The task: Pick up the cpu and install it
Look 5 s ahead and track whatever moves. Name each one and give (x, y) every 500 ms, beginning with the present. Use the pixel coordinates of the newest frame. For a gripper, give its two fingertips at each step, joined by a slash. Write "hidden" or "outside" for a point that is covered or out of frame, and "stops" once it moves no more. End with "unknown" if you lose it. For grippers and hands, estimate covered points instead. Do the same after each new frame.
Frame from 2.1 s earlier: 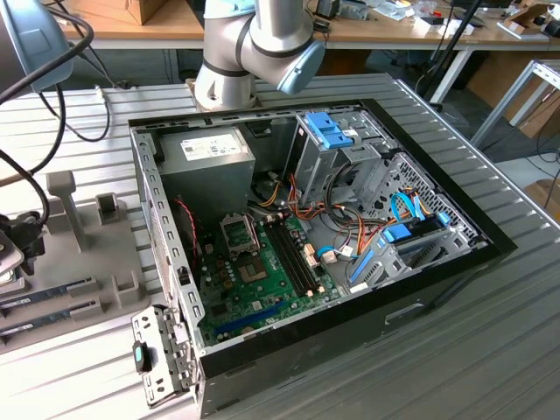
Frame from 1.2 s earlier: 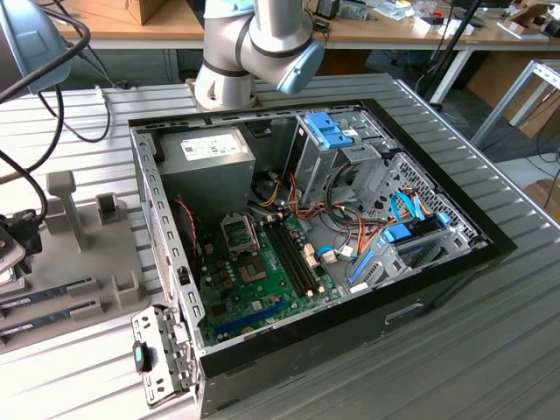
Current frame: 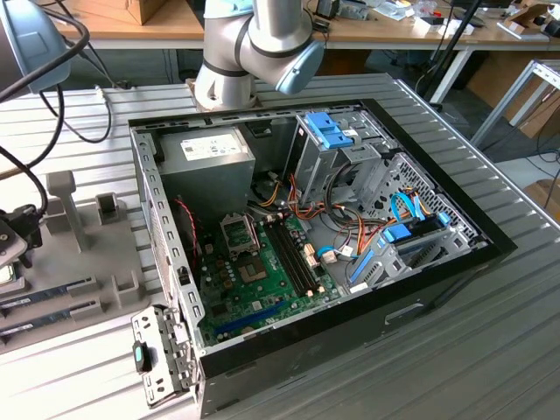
gripper: (26, 264)/outside (24, 265)/outside (23, 265)/outside (23, 267)/outside (23, 267)/outside (21, 268)/outside (21, 269)/outside (21, 269)/outside (21, 269)/outside (20, 270)/outside (15, 272)/outside

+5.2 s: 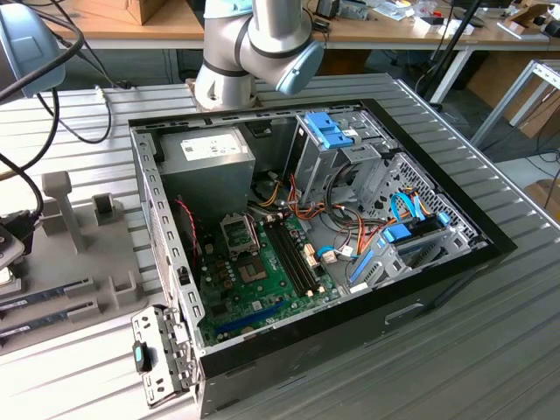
silver CPU chip: (2, 276) (2, 276) (1, 276) (1, 274) (1, 273) (0, 269) (0, 266) (0, 265) hidden hidden hidden
gripper: (15, 272)/outside (15, 272)/outside (15, 272)/outside (14, 271)/outside (13, 270)/outside (13, 269)/outside (9, 265)/outside (8, 263)/outside (7, 262)/outside stops

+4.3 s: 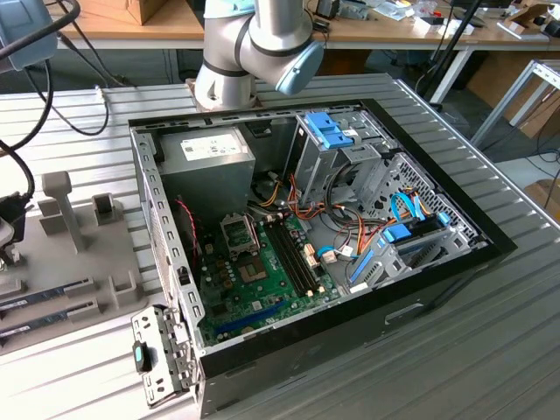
gripper: (7, 261)/outside (6, 260)/outside (4, 258)/outside (3, 257)/outside (3, 255)/outside (2, 254)/outside (1, 252)/outside outside outside outside outside

